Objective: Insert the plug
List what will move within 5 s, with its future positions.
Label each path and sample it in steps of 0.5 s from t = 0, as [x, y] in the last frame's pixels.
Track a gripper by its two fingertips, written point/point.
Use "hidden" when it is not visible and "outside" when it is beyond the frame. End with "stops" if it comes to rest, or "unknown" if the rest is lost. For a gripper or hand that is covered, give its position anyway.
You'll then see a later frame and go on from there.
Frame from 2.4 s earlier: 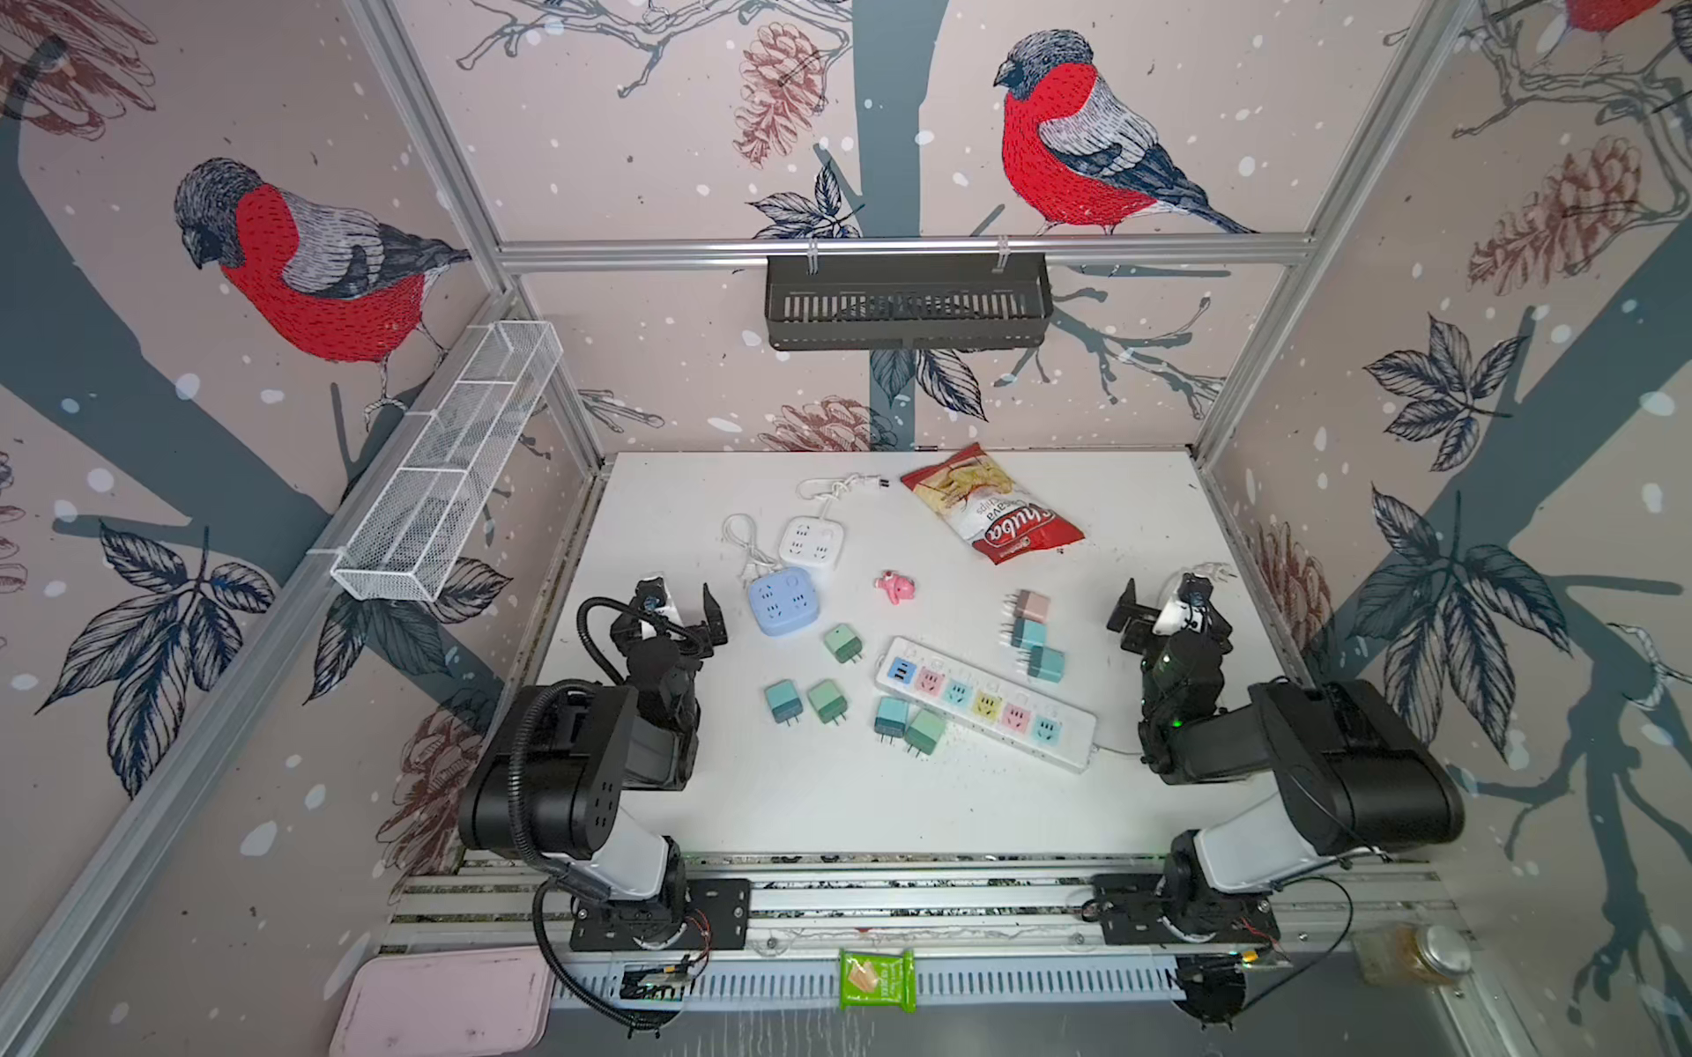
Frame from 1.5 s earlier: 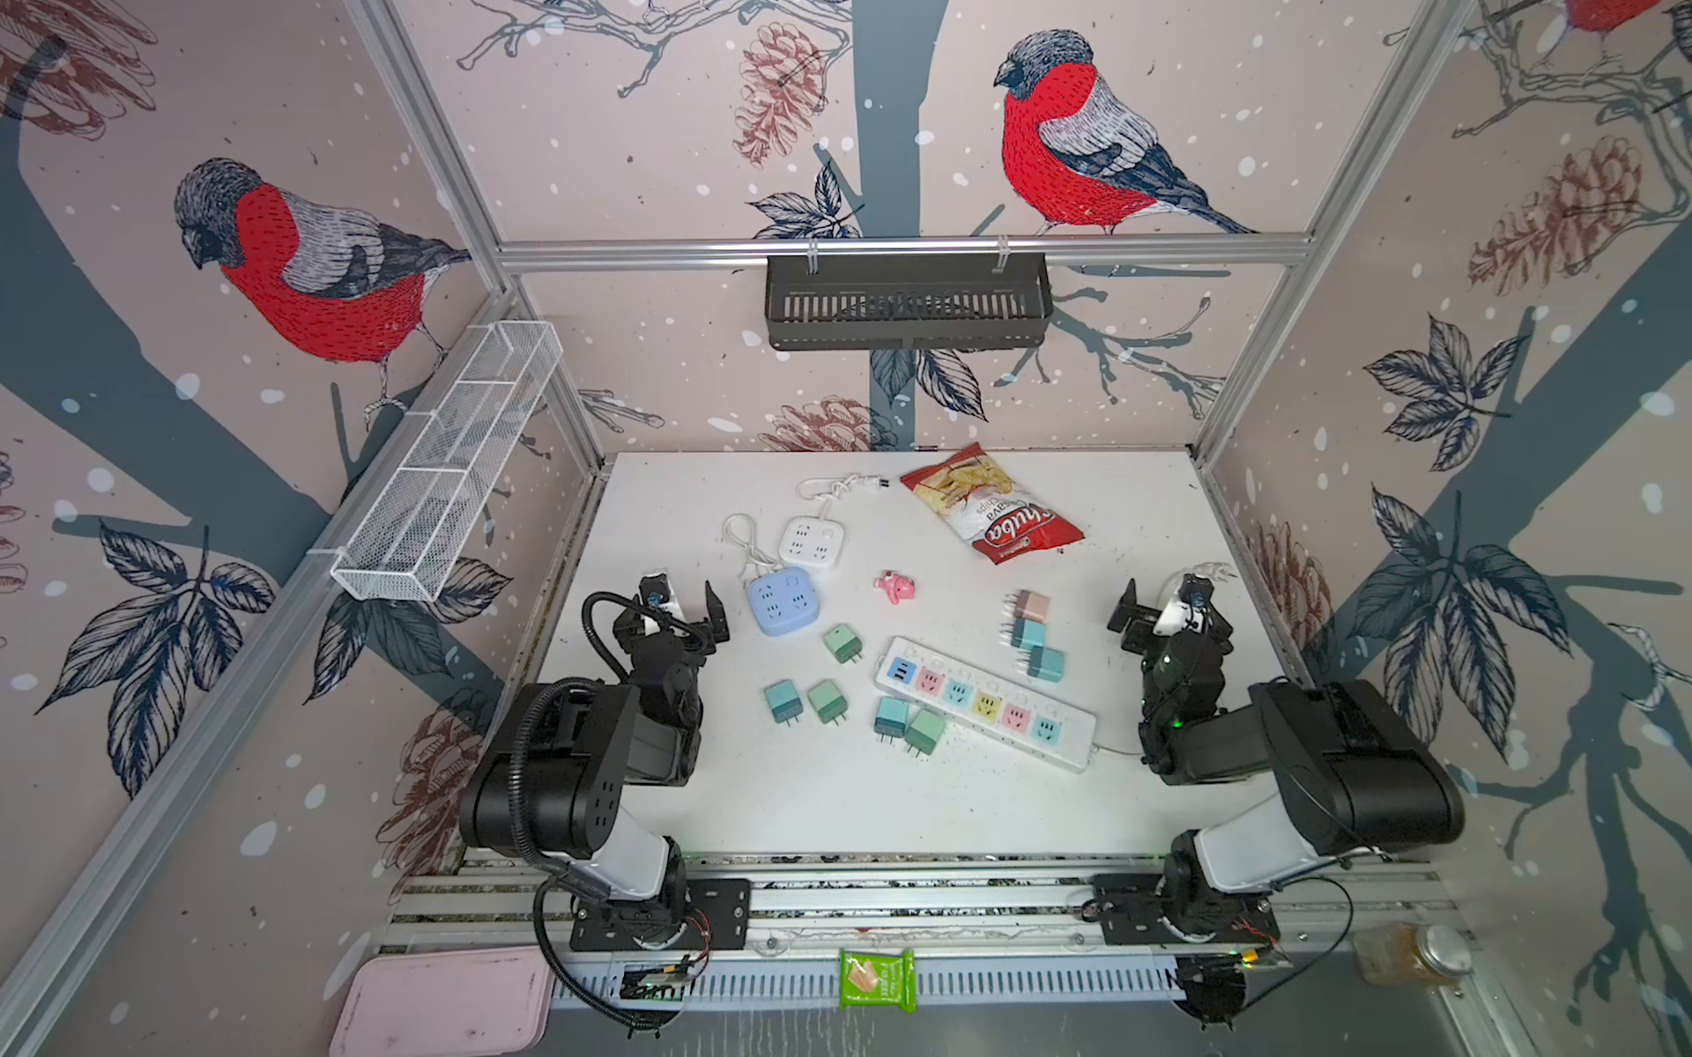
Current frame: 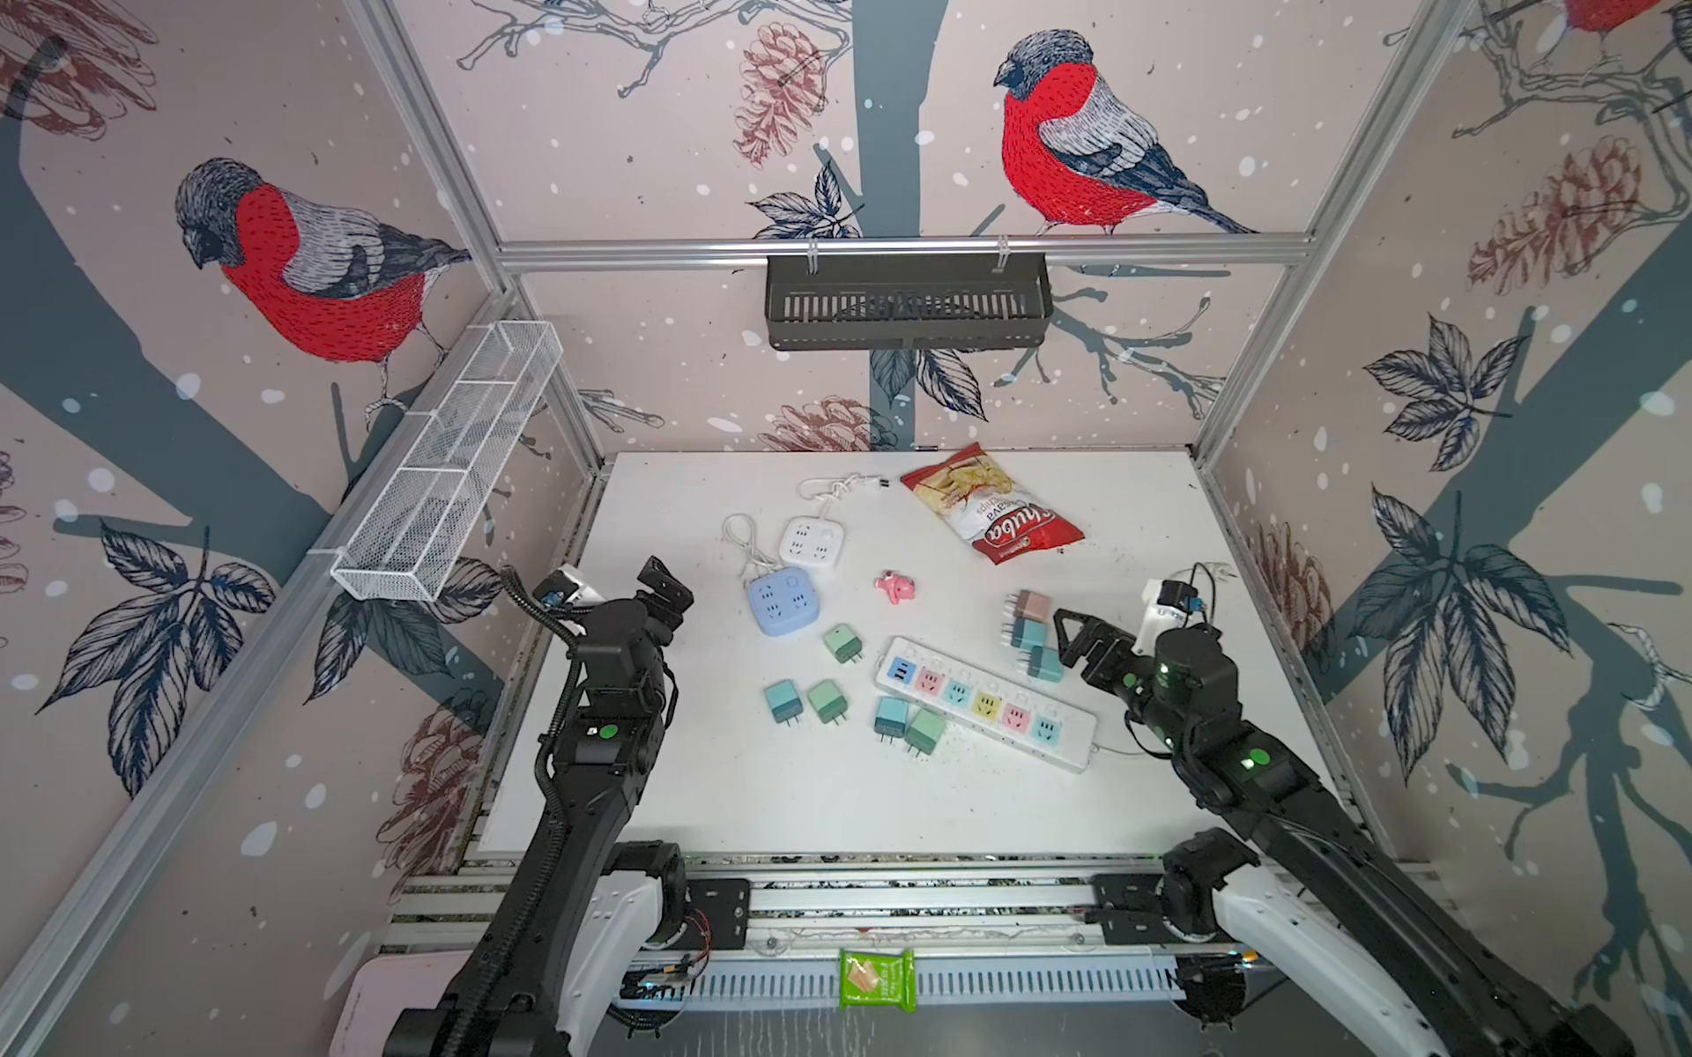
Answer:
robot's left gripper: [603, 609]/[653, 560] [766, 597]/[809, 577] [851, 612]/[897, 610] [860, 627]/[903, 624] [868, 647]/[904, 643] [868, 648]/[904, 645] [856, 643]/[903, 637] [784, 615]/[847, 603] [728, 614]/[789, 599] [707, 610]/[770, 589] [703, 609]/[765, 586]
robot's right gripper: [1060, 612]/[1108, 635] [1035, 675]/[1078, 697] [1063, 717]/[1105, 747] [1047, 723]/[1095, 754] [1043, 690]/[1091, 720] [1033, 675]/[1081, 701] [1024, 662]/[1083, 692] [1020, 672]/[1078, 696] [945, 709]/[1007, 720] [914, 722]/[977, 727] [909, 724]/[971, 727]

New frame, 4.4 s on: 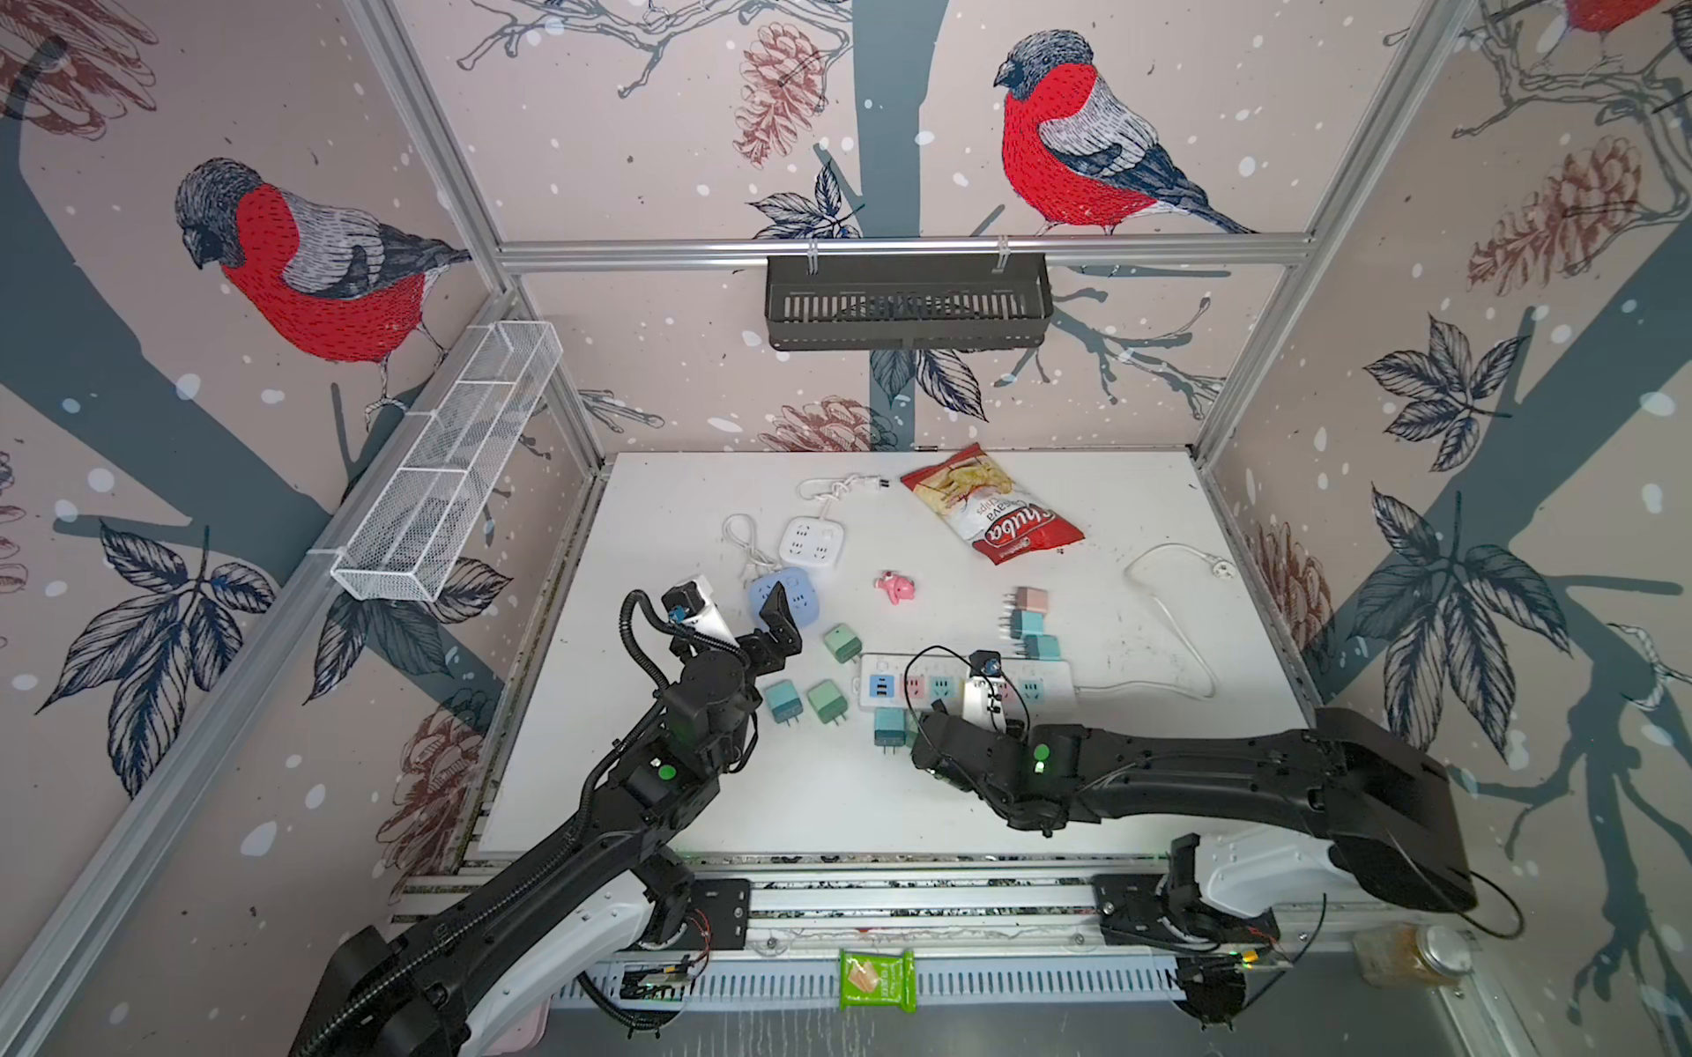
green plug adapter: [925, 729] hidden hidden hidden hidden hidden [1018, 683] [1009, 684] [989, 695] [980, 709] [981, 694]
robot's left gripper: [715, 605]/[779, 585] [704, 609]/[766, 586] [703, 609]/[765, 586] [709, 608]/[770, 586] [726, 603]/[788, 584] [766, 601]/[825, 593] [813, 592]/[875, 601] [867, 598]/[923, 627] [927, 620]/[961, 661] [956, 640]/[984, 684] [967, 648]/[991, 693]
robot's right gripper: [921, 723]/[983, 727] [908, 723]/[970, 726] [912, 734]/[974, 734] [923, 732]/[967, 732] [927, 731]/[958, 731] [945, 724]/[975, 723] [1000, 682]/[1029, 678] [998, 667]/[1027, 652] [963, 706]/[986, 677] [958, 714]/[980, 684] [965, 698]/[991, 670]

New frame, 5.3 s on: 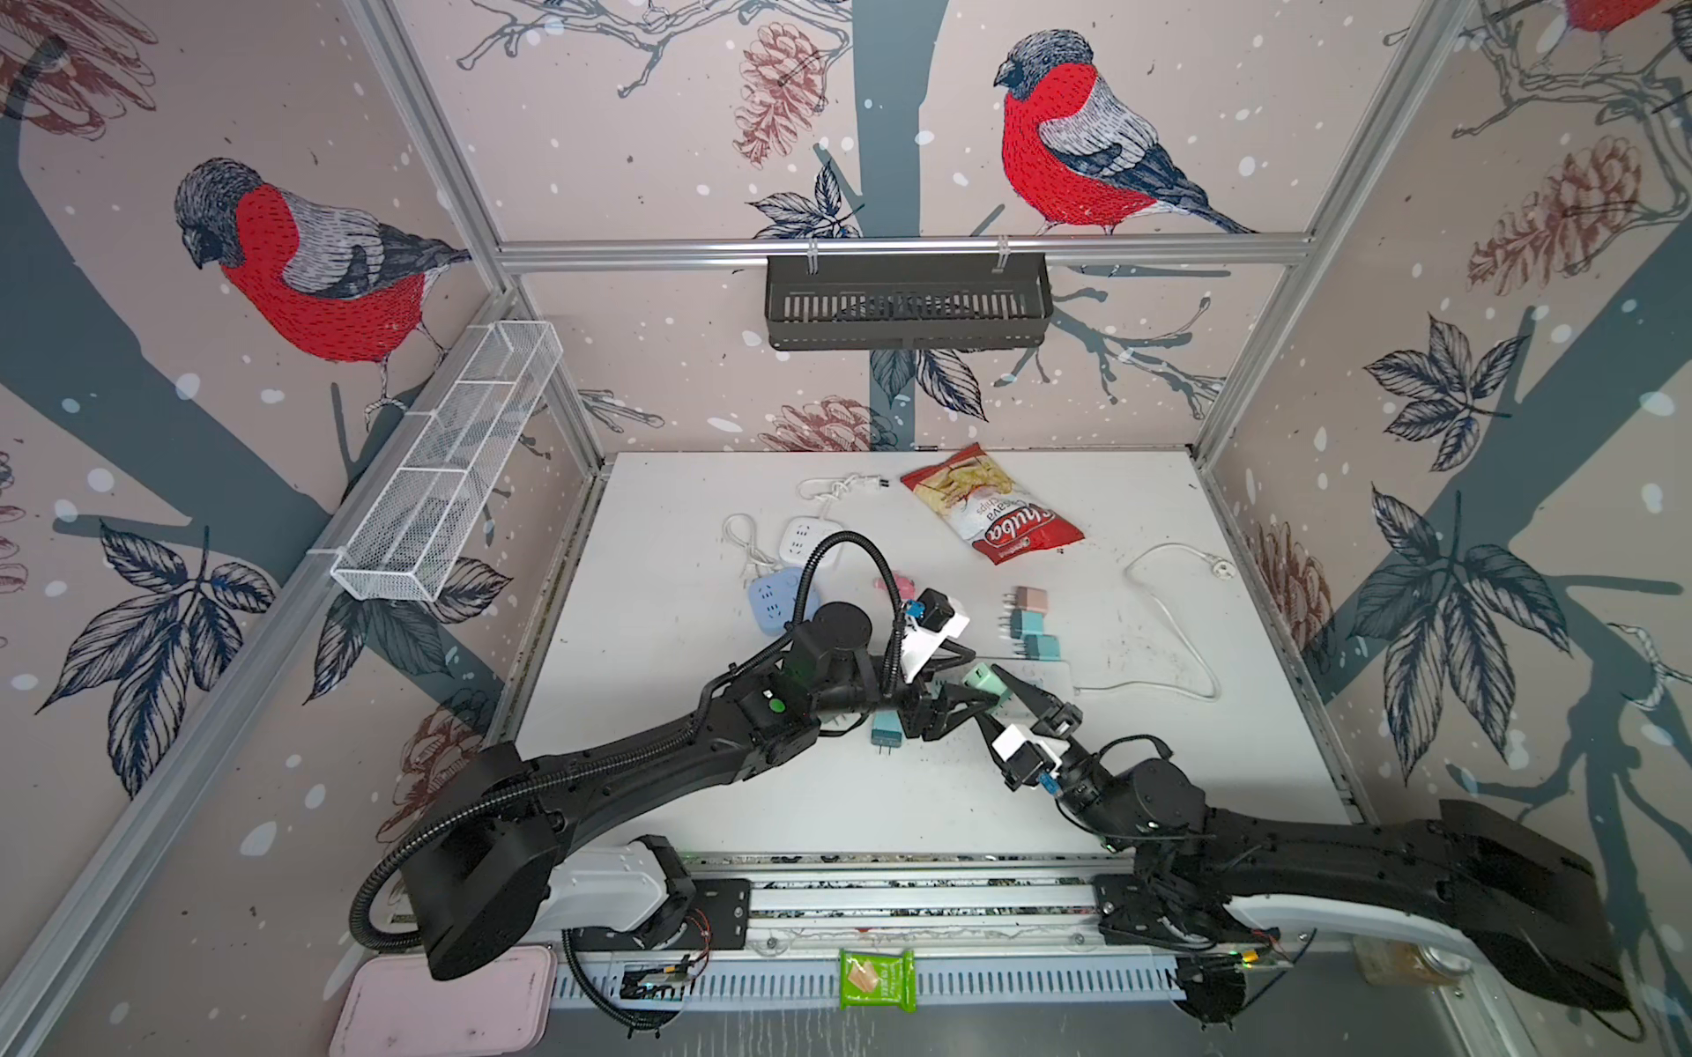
green plug adapter: [984, 682] [978, 679] [969, 672] [933, 655] [941, 663] hidden hidden hidden hidden hidden hidden
robot's left gripper: [975, 656]/[997, 699] [985, 667]/[998, 696] [979, 665]/[989, 683] [932, 640]/[947, 657] [952, 654]/[963, 674] [959, 688]/[965, 710] [994, 661]/[997, 685] [1037, 641]/[1038, 663] [1033, 657]/[1038, 676] [1048, 651]/[1054, 669] [1036, 669]/[1041, 686]
robot's right gripper: [966, 695]/[992, 668] [958, 696]/[983, 668] [955, 708]/[1016, 649] [1088, 623]/[1172, 612] [1188, 593]/[1248, 628] [1119, 606]/[1170, 631] [1104, 609]/[1161, 628] [1114, 609]/[1172, 632] [1143, 607]/[1197, 640] stops

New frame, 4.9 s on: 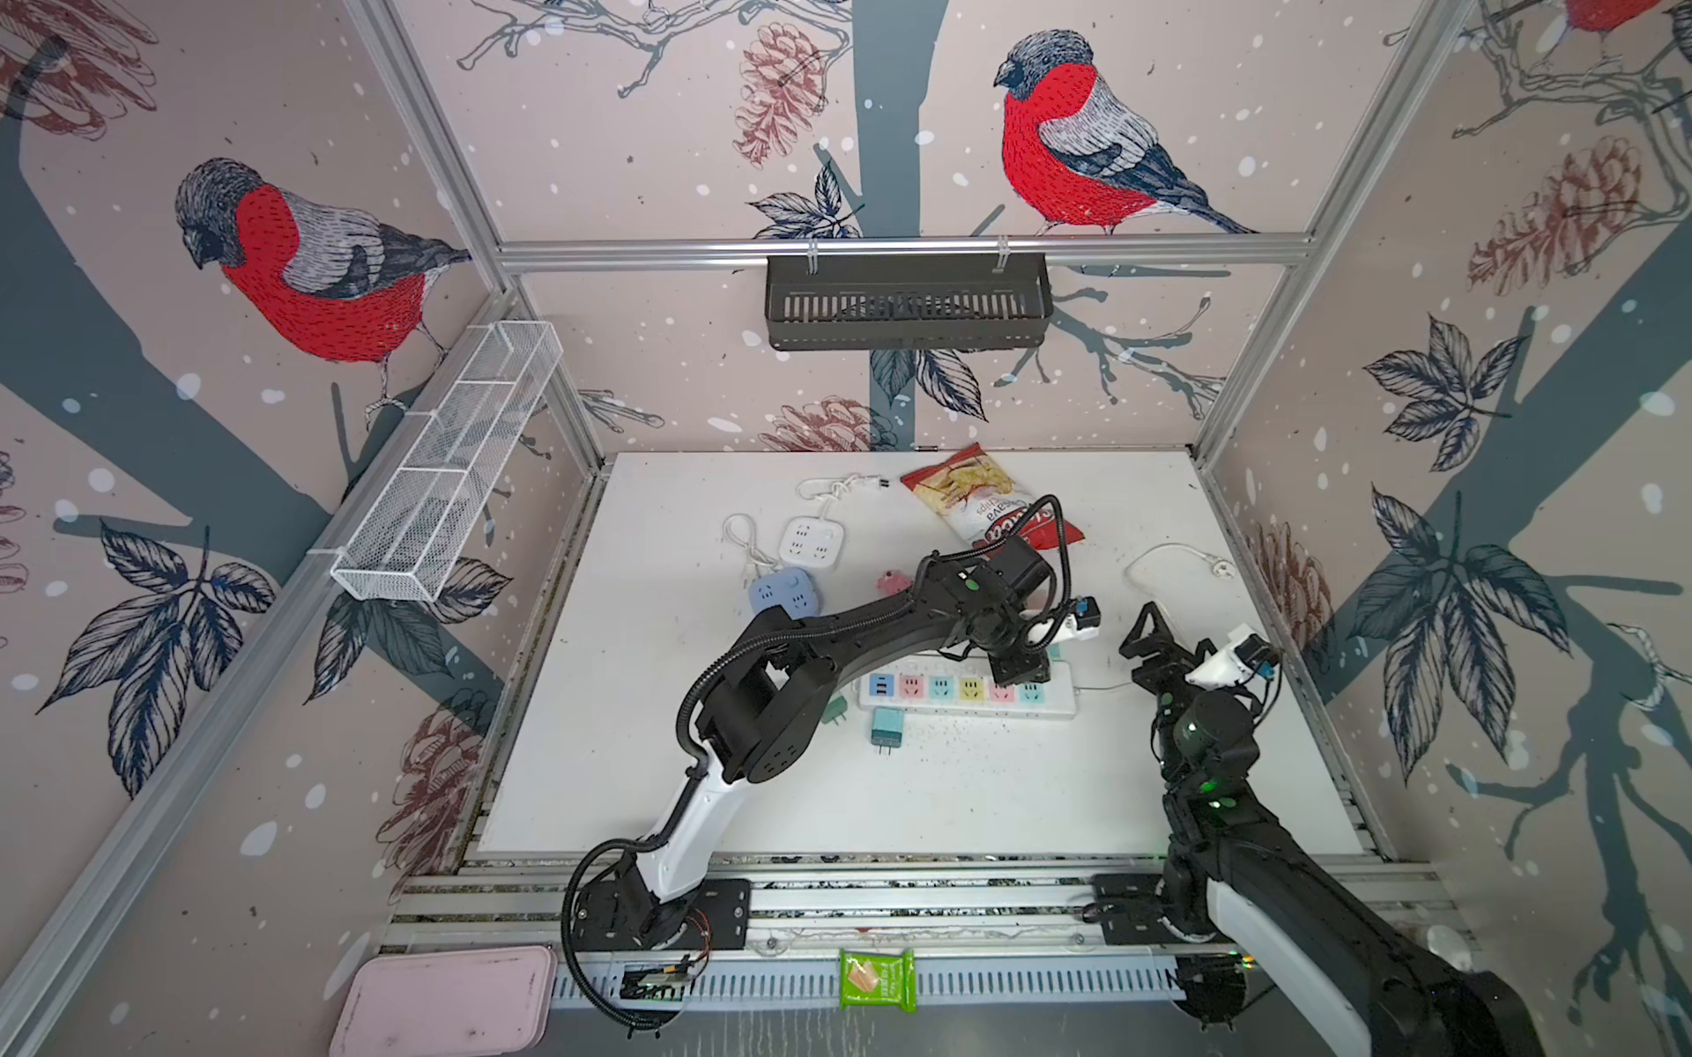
robot's left gripper: [1042, 661]/[1047, 679] [1037, 672]/[1042, 690] [1042, 666]/[1048, 684] [1041, 666]/[1047, 684] [1042, 674]/[1046, 693] [1040, 678]/[1044, 696] [1035, 668]/[1043, 703] [1030, 610]/[1050, 681] [826, 596]/[888, 632] [747, 591]/[818, 589] [709, 591]/[780, 573]
robot's right gripper: [1149, 605]/[1202, 640] [1150, 605]/[1202, 639] [1150, 604]/[1202, 639] [1150, 604]/[1203, 638] [1150, 604]/[1203, 639] [1150, 605]/[1202, 640] [1151, 605]/[1203, 639] [1153, 605]/[1206, 641] [1156, 606]/[1208, 641] [1038, 646]/[1074, 645] [935, 679]/[991, 663]

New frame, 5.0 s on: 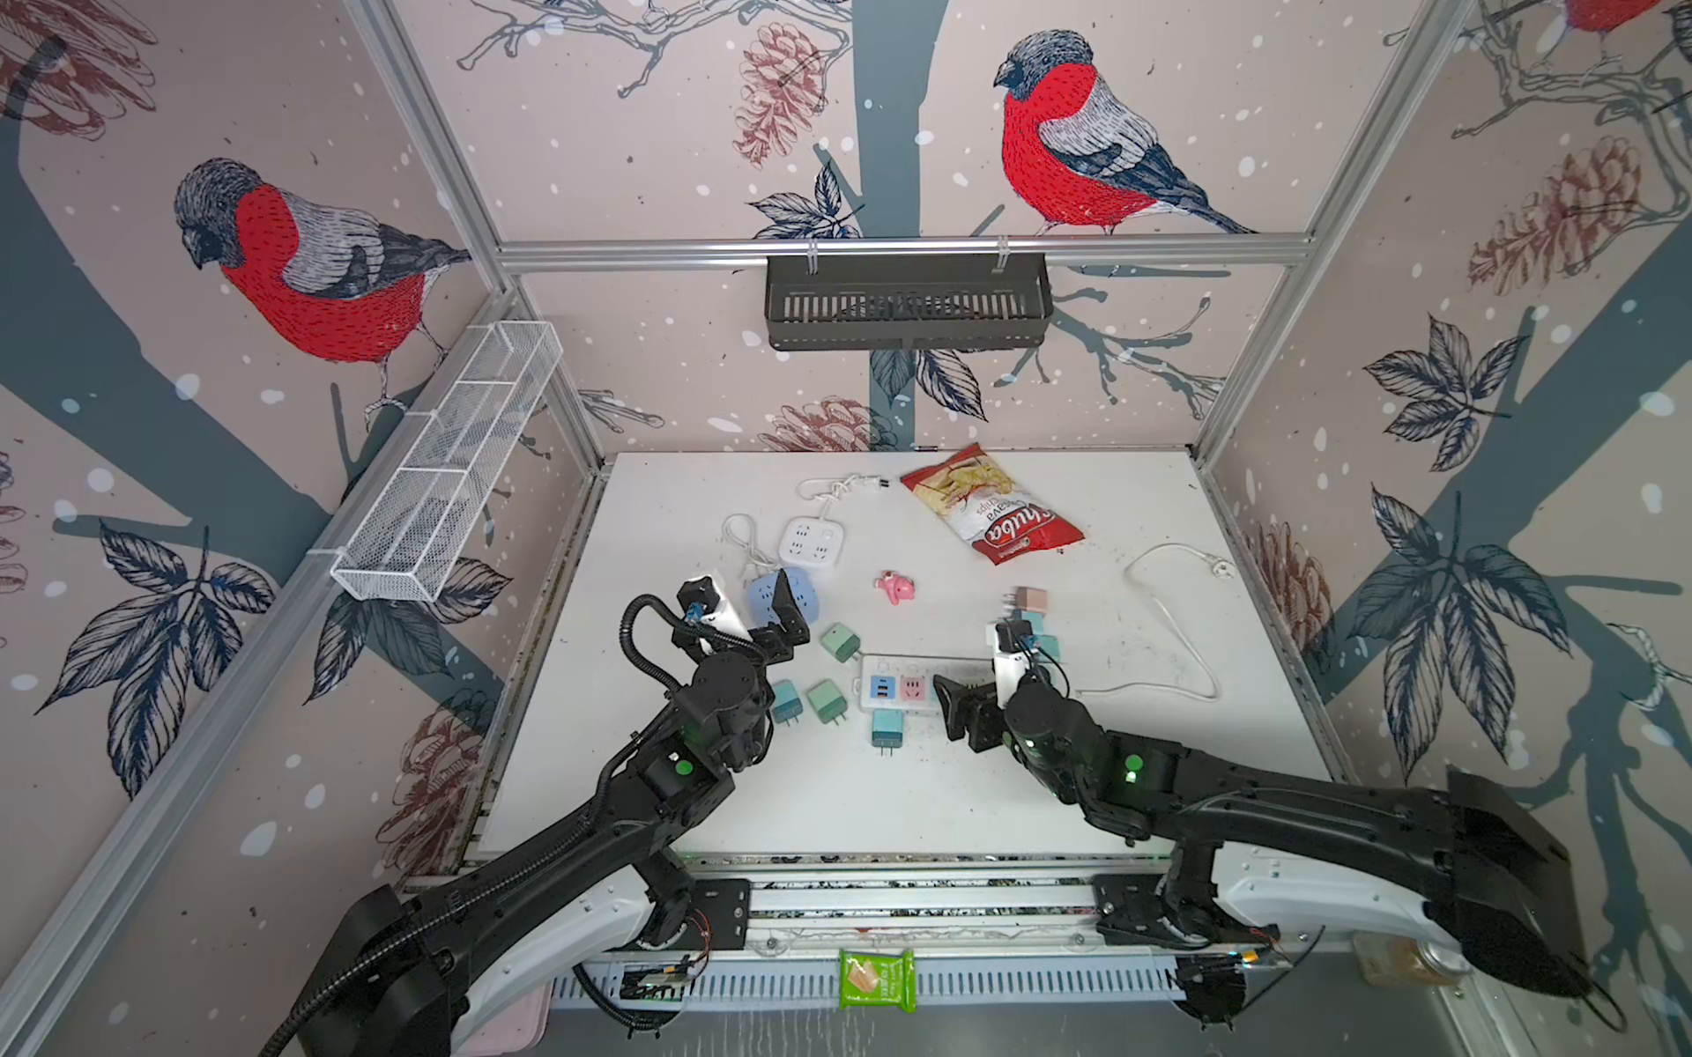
teal plug adapter: [888, 727] [888, 727] [888, 727] hidden hidden hidden [907, 719] [965, 699] [988, 689] [970, 691] [967, 683]
robot's left gripper: [709, 591]/[780, 573] [727, 591]/[800, 583] [723, 592]/[796, 584] [717, 592]/[790, 583] [716, 592]/[789, 582] [720, 591]/[794, 583] [734, 588]/[806, 584] [798, 587]/[858, 605] [892, 615]/[928, 653] [935, 640]/[960, 687] [949, 648]/[969, 694]
robot's right gripper: [935, 679]/[991, 663] [893, 711]/[949, 690] [865, 733]/[922, 710] [863, 747]/[910, 726] [853, 742]/[886, 728] [860, 744]/[884, 734] [883, 742]/[910, 728] [962, 688]/[991, 676] [972, 686]/[998, 665] [952, 702]/[974, 675] [953, 694]/[977, 667]

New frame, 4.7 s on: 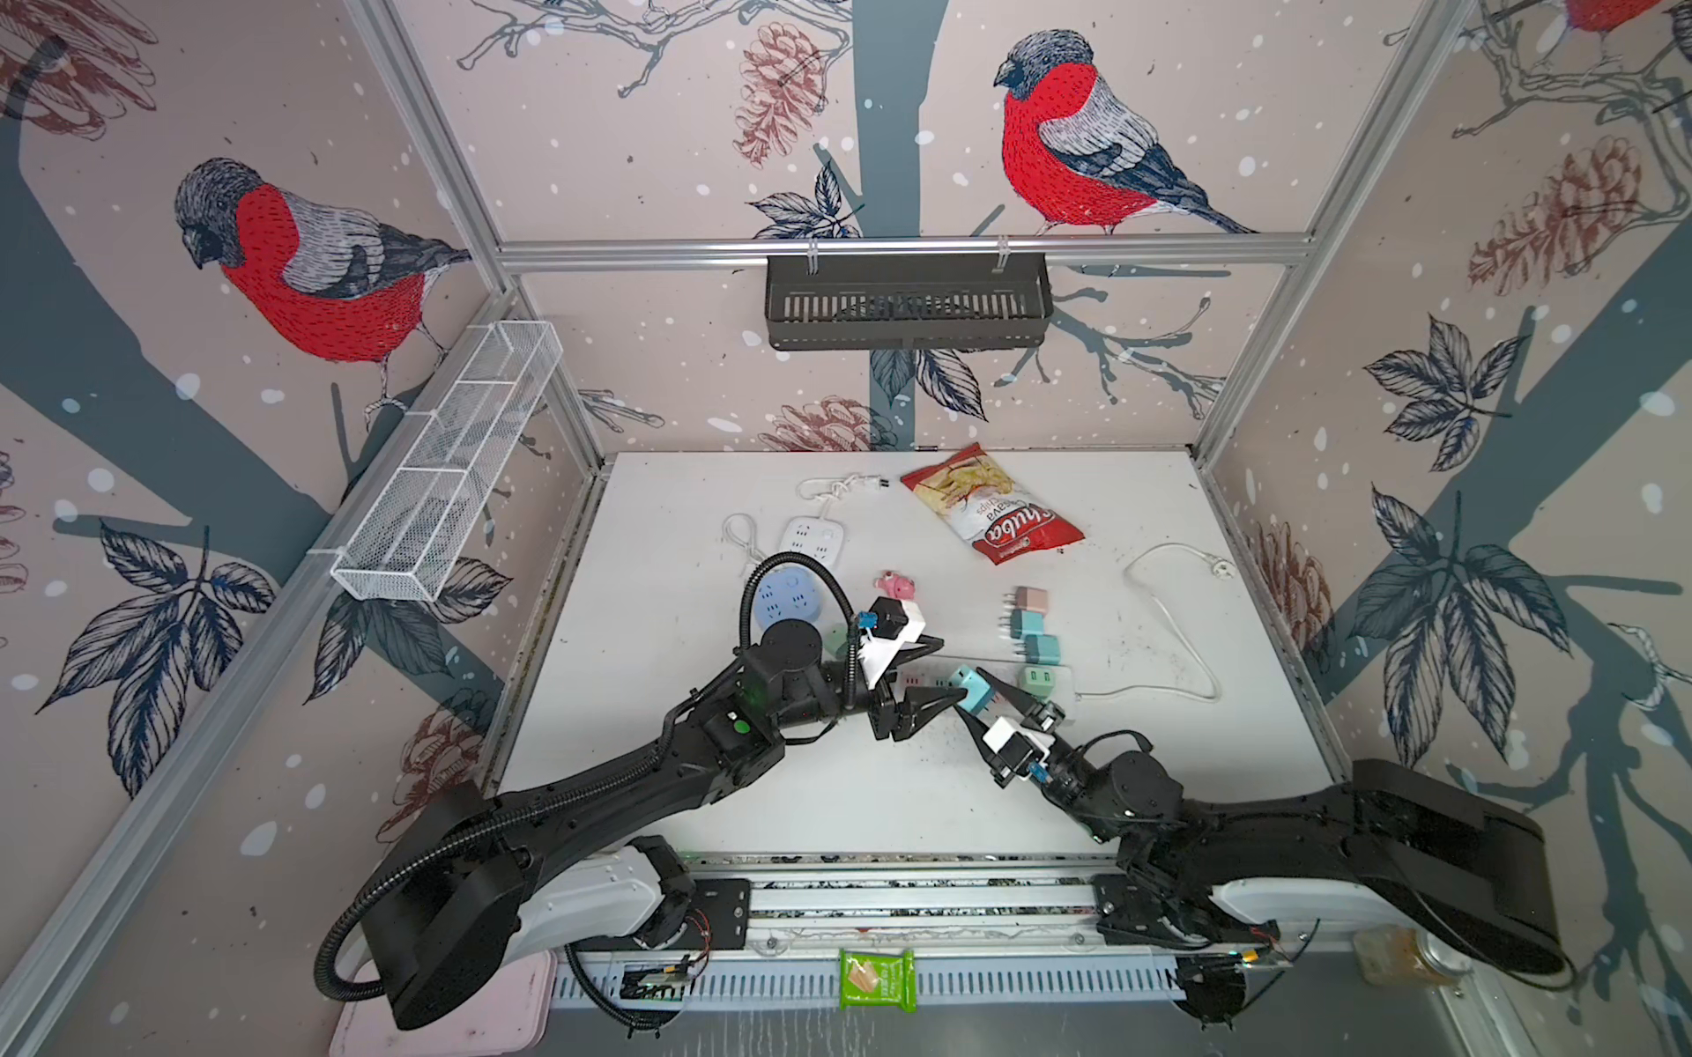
teal plug adapter: [970, 687] [965, 679] [959, 671] [958, 677] [910, 643] [891, 629] [903, 643] hidden hidden hidden hidden
robot's left gripper: [943, 644]/[965, 692] [953, 650]/[972, 693] [966, 662]/[977, 687] [958, 669]/[967, 686] [914, 632]/[927, 646] [879, 613]/[895, 626] [910, 628]/[924, 646] [947, 629]/[956, 650] [982, 616]/[987, 637] [974, 583]/[977, 602] [966, 626]/[967, 644]
robot's right gripper: [953, 699]/[976, 671] [953, 694]/[977, 667] [942, 688]/[966, 662] [924, 691]/[955, 656] [957, 693]/[1023, 643] [1072, 615]/[1144, 617] [1093, 614]/[1156, 628] [1078, 615]/[1139, 624] stops

